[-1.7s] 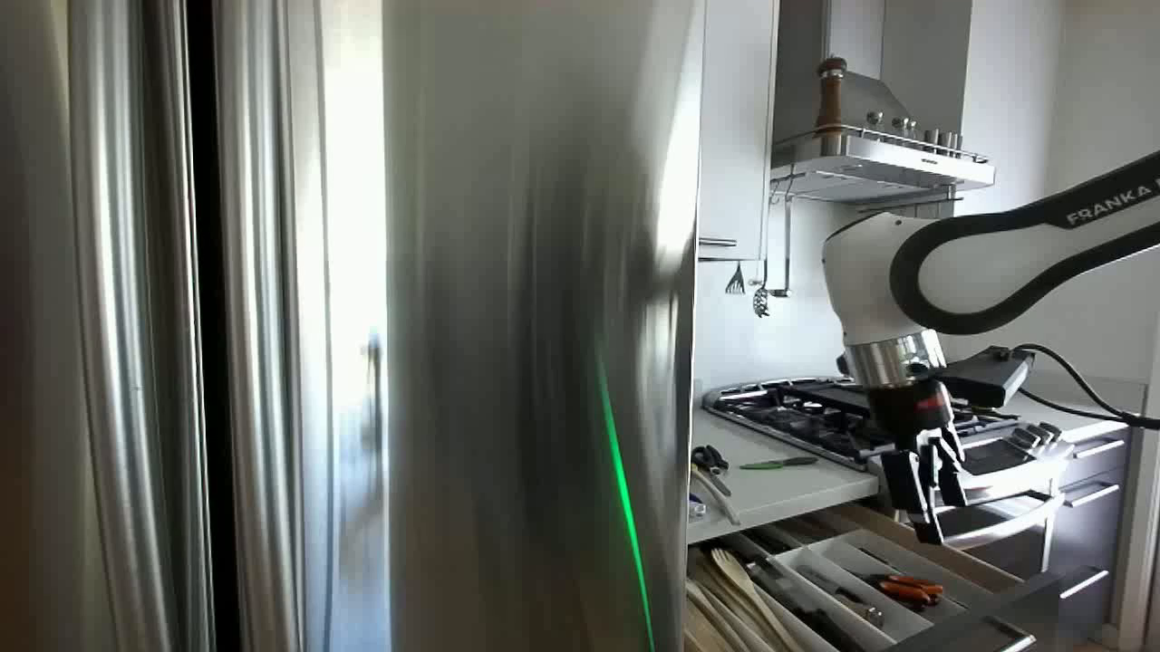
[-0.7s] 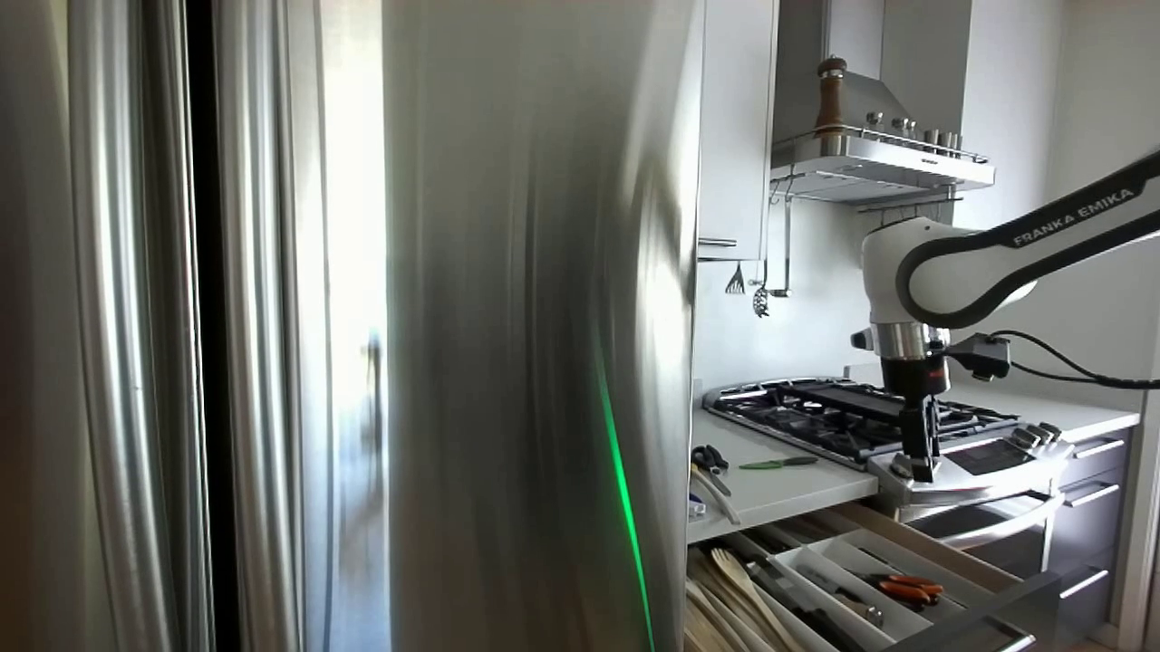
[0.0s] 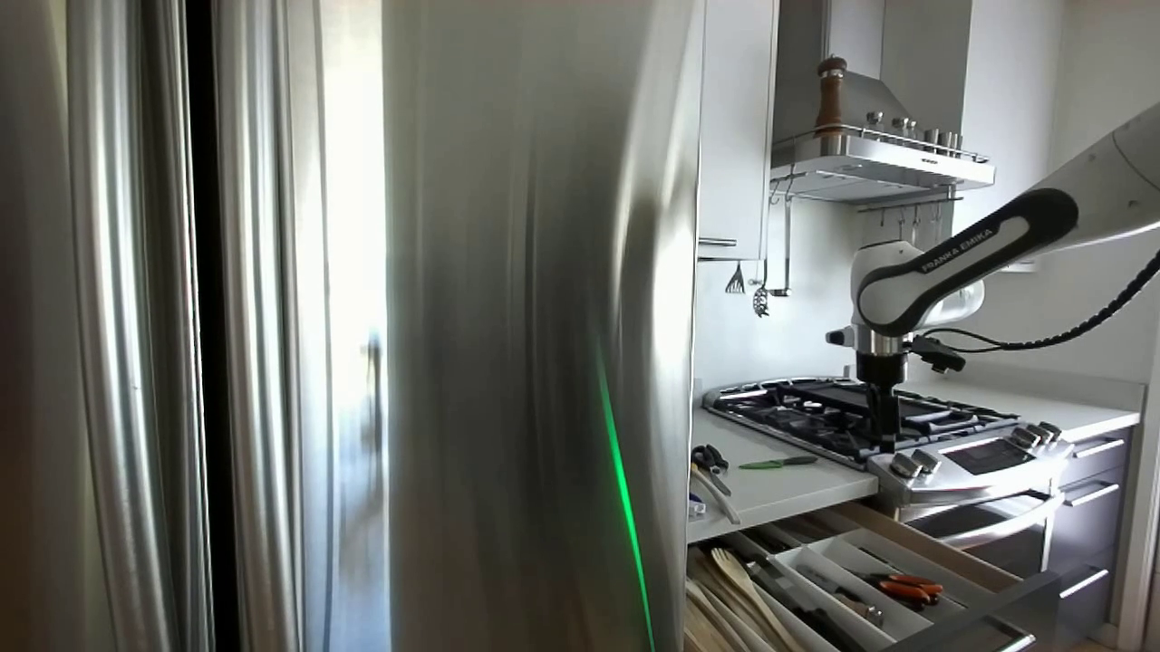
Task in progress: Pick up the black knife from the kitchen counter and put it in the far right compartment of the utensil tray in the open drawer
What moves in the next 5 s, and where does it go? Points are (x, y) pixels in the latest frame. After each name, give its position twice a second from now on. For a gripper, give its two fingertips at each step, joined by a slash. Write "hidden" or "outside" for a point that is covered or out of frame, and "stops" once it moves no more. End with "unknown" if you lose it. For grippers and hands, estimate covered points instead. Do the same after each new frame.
gripper: (878, 432)/(888, 452) (873, 432)/(883, 451) (864, 419)/(869, 438) (831, 414)/(842, 433) (817, 423)/(829, 441) (811, 425)/(823, 443) (795, 442)/(810, 461) (787, 445)/(802, 464) (785, 453)/(800, 469) (791, 463)/(798, 469) (801, 465)/(805, 469)

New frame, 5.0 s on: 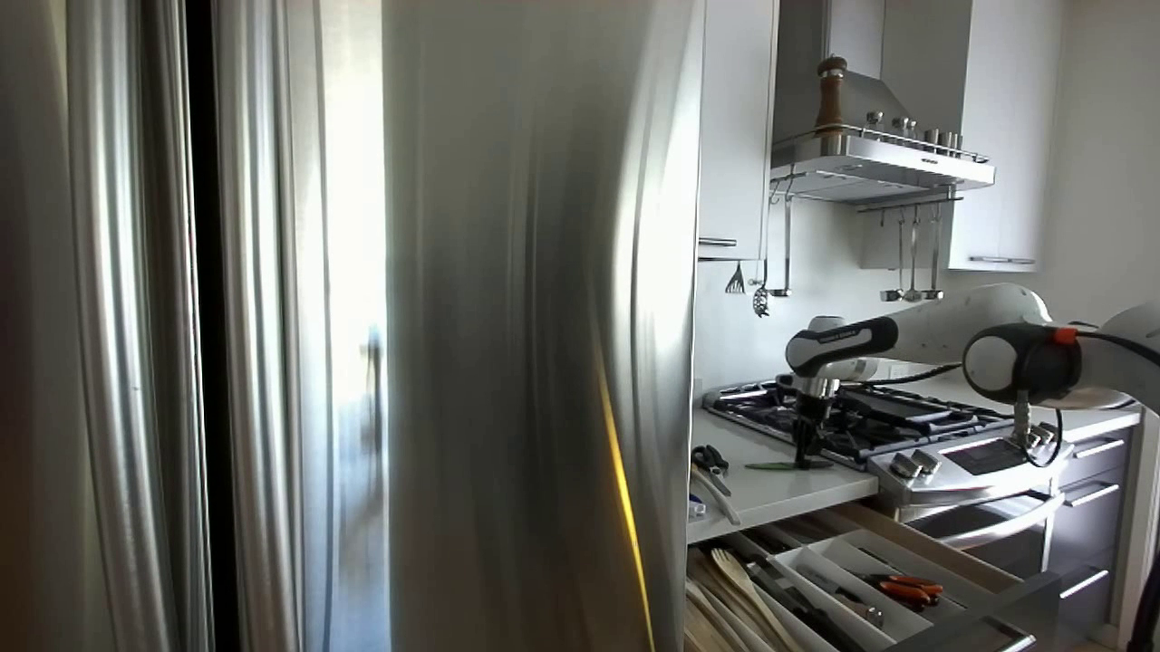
black-handled knife with green blade: (788, 465) (797, 432) (815, 435) (835, 442) (874, 464) (894, 480) (914, 500) (934, 535) (944, 555) (931, 571) (927, 573)
gripper: (801, 465)/(805, 469) (810, 443)/(812, 447) (812, 431)/(811, 434) (845, 450)/(842, 453) (887, 472)/(882, 476) (921, 502)/(915, 504) (920, 502)/(915, 504) (947, 543)/(941, 545) (953, 558)/(946, 561) (938, 573)/(931, 576) (929, 575)/(920, 579)

